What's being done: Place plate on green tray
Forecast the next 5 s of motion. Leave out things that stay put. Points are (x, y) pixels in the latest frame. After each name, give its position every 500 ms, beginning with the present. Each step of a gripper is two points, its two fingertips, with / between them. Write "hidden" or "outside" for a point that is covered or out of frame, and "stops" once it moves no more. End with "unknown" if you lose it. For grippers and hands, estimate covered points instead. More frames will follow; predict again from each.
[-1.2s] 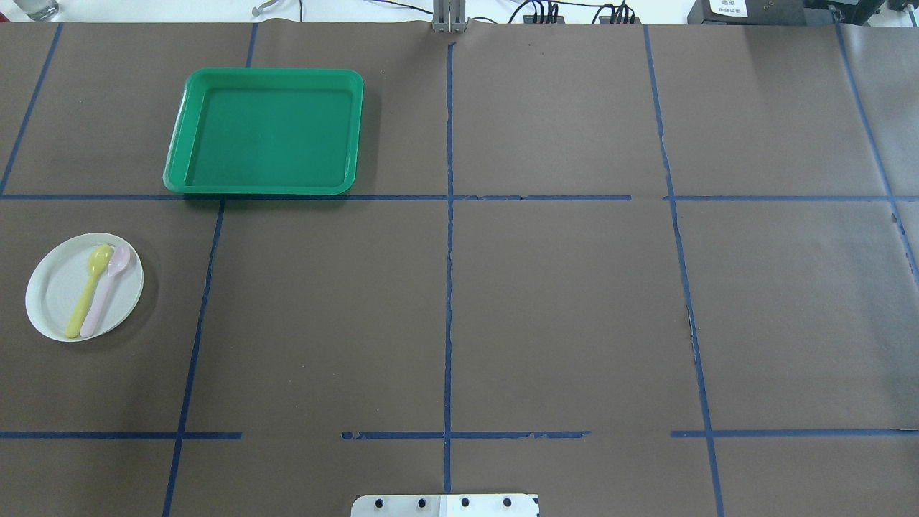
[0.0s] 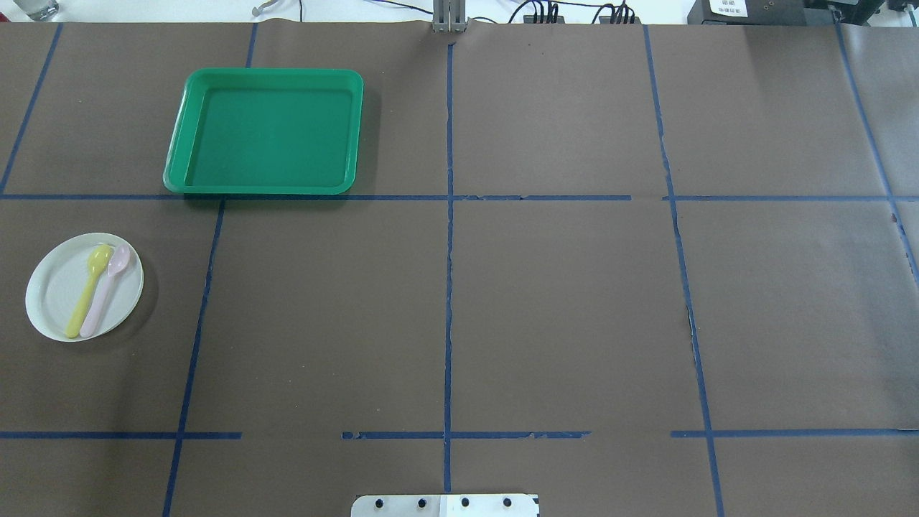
white plate: (85, 287) (85, 287) (85, 287) (85, 287) (85, 287) (122, 277) (173, 229) (227, 171) (273, 121) stops
yellow spoon: (89, 287) (89, 287) (89, 287) (89, 287) (89, 287) (120, 277) (169, 229) (224, 171) (270, 122) (273, 129) (273, 129)
pink spoon: (106, 289) (106, 289) (106, 289) (106, 289) (106, 289) (145, 275) (192, 225) (241, 164) (283, 113) stops
robot's left gripper: outside outside outside/(31, 272) (12, 280)/(56, 275) (28, 284)/(54, 282) (65, 282)/(67, 281) (164, 213)/(166, 212) (223, 156)/(224, 155) (235, 156)/(237, 155) (218, 143)/(226, 136) (168, 150)/(206, 123)

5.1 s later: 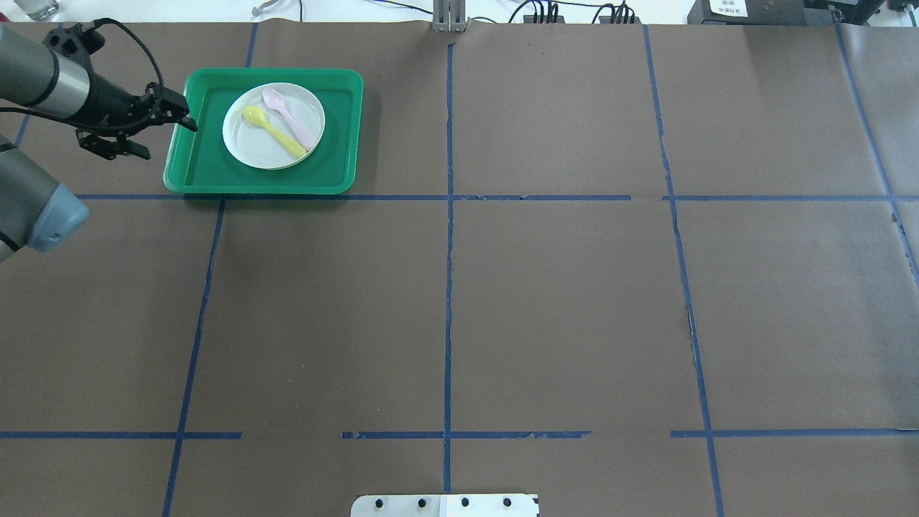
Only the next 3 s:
robot's left gripper: (152, 153)/(194, 128) (29, 142)/(83, 140) outside outside outside outside outside

